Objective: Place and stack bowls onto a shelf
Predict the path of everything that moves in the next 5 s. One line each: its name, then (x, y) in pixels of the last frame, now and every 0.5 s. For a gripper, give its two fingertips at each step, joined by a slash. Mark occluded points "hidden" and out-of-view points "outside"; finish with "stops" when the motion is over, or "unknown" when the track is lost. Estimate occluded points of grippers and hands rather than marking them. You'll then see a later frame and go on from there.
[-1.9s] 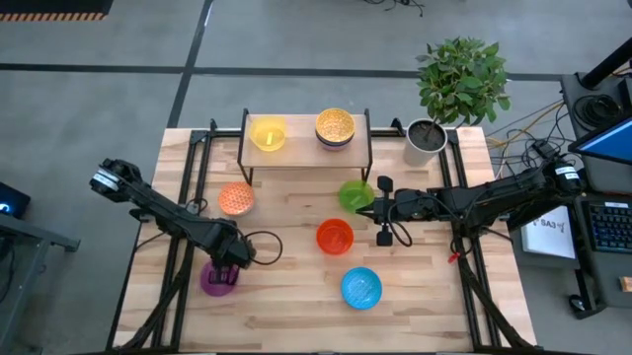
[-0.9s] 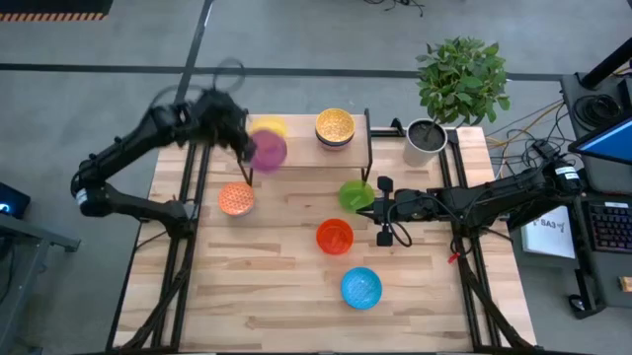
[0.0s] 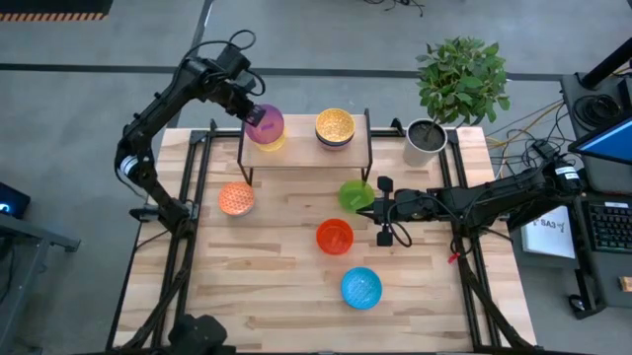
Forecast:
robot's left gripper: (251, 116)/(251, 116) (250, 116)/(251, 116) (249, 111)/(252, 113) (253, 102)/(255, 104) (250, 110)/(251, 112) (266, 124)/(267, 126) (297, 191)/(297, 193) (295, 208)/(294, 211) (284, 208)/(284, 210) (285, 208)/(285, 211) (275, 190)/(275, 193)
robot's right gripper: (356, 212)/(356, 212) (356, 212)/(356, 212) (356, 212)/(356, 212) (356, 212)/(356, 212) (356, 212)/(356, 212) (356, 212)/(356, 212) (355, 211)/(355, 211) (350, 208)/(350, 208) (338, 209)/(338, 209) (339, 209)/(339, 208) (346, 208)/(346, 208)

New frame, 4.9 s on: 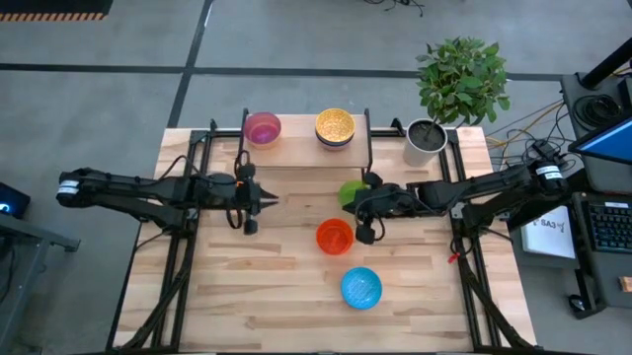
blue patterned bowl: (361, 288) (361, 288) (361, 288) (361, 288) (361, 288) (361, 288) (361, 288) (357, 287) (335, 270) (318, 175) (323, 140)
robot's left gripper: (279, 198)/(279, 201) (266, 182)/(267, 184) stops
robot's right gripper: (342, 208)/(342, 208) (358, 209)/(358, 209) (355, 241)/(355, 241) (361, 257)/(361, 253) (359, 272)/(360, 262) (360, 277)/(360, 266) (357, 275)/(357, 265) (357, 274)/(357, 274) (341, 262)/(341, 262) (315, 161)/(315, 161) (352, 106)/(352, 106)

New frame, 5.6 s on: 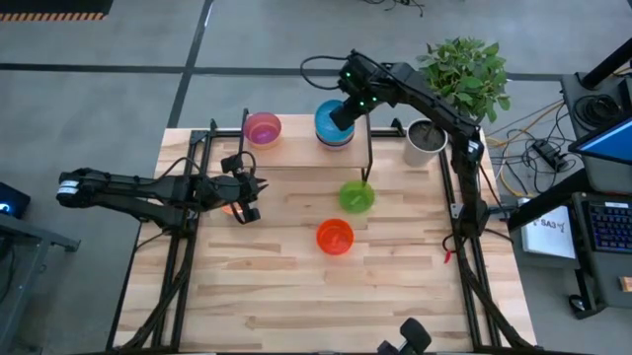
robot's left gripper: (267, 181)/(267, 183) (267, 181)/(267, 183) (267, 181)/(267, 183) (267, 181)/(267, 183) (267, 181)/(267, 183) (267, 181)/(267, 183) (267, 181)/(267, 183) (267, 181)/(268, 184) (286, 172)/(287, 175) (295, 173)/(296, 175) (295, 173)/(296, 175)
robot's right gripper: (348, 110)/(348, 110) (347, 111)/(348, 110) (345, 109)/(350, 104) (327, 120)/(328, 117) (313, 128)/(313, 128) (320, 127)/(320, 127) (320, 122)/(320, 122) (329, 161)/(329, 161) (352, 131)/(352, 131) (355, 113)/(355, 113) (352, 114)/(352, 114)

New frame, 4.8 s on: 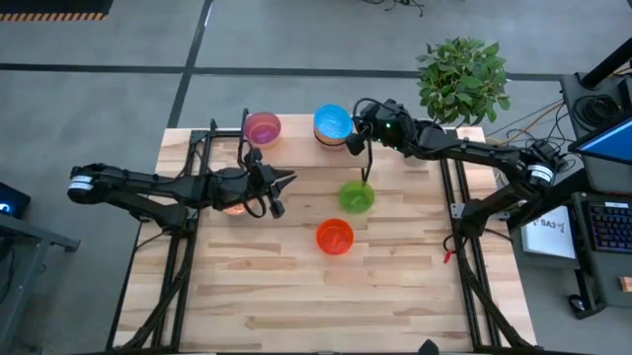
translucent red bowl: (335, 237) (335, 237) (335, 237) (335, 237) (335, 237) (335, 237) (335, 237) (331, 239) (317, 222) (291, 180) (256, 122)
robot's left gripper: (295, 173)/(296, 175) (295, 173)/(296, 176) (278, 188)/(279, 190) (273, 208)/(274, 210) (299, 217)/(300, 219) (321, 222)/(323, 232) (324, 216)/(327, 227) (325, 224)/(327, 228) (323, 217)/(323, 217) (275, 149)/(275, 149) (243, 115)/(243, 115)
robot's right gripper: (352, 117)/(352, 117) (349, 119)/(349, 119) (349, 127)/(349, 127) (346, 179)/(346, 178) (354, 212)/(354, 212) stops

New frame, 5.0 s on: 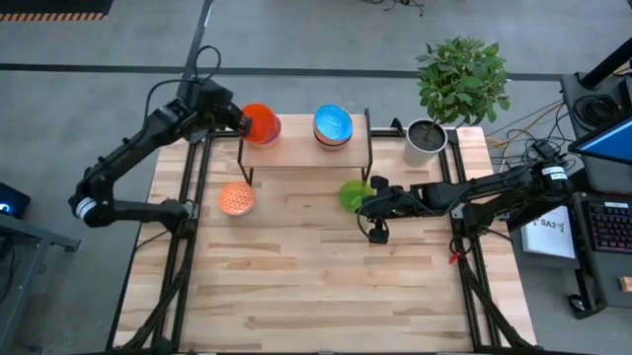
translucent green bowl: (357, 196) (357, 196) (357, 196) (357, 196) (357, 196) (357, 196) (357, 196) (357, 196) (354, 204) (339, 234) (334, 251)
robot's left gripper: (243, 115)/(243, 115) (250, 110)/(250, 110) (243, 111)/(245, 112) (244, 118)/(248, 120) (267, 163)/(269, 165) (283, 199)/(283, 203) (293, 198)/(294, 202) (296, 197)/(297, 200) (297, 197)/(297, 201) (299, 200)/(300, 206) (313, 227)/(305, 243)
robot's right gripper: (355, 212)/(355, 212) (355, 212)/(355, 212) (355, 212)/(355, 212) (355, 212)/(355, 212) (350, 210)/(350, 210) (349, 209)/(349, 209) (345, 208)/(346, 201) (346, 219)/(348, 209) (352, 218)/(353, 215) (341, 241)/(341, 241) (347, 263)/(347, 263)

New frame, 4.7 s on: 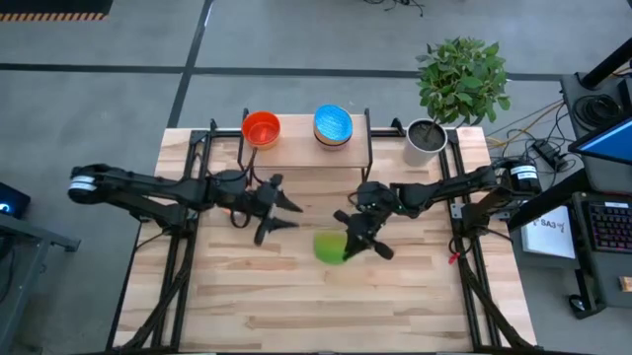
translucent green bowl: (333, 247) (334, 253) (334, 255) (332, 253) (331, 252) (330, 251) (329, 248) (321, 241) (300, 210) (268, 145) (259, 118)
robot's left gripper: (303, 212)/(300, 224) (318, 231)/(311, 246) (322, 247)/(315, 257) (318, 254)/(315, 258) (317, 255)/(315, 257) (321, 250)/(317, 256) (319, 256)/(318, 257) (315, 253)/(315, 253) (298, 232)/(298, 232) (271, 157)/(271, 157) (268, 134)/(268, 134)
robot's right gripper: (342, 258)/(342, 258) (350, 266)/(350, 266) (349, 264)/(349, 264) (346, 263)/(346, 263) (344, 261)/(344, 261) (341, 259)/(341, 259) (340, 257)/(338, 256) (341, 251)/(334, 243) (337, 237)/(332, 228) stops

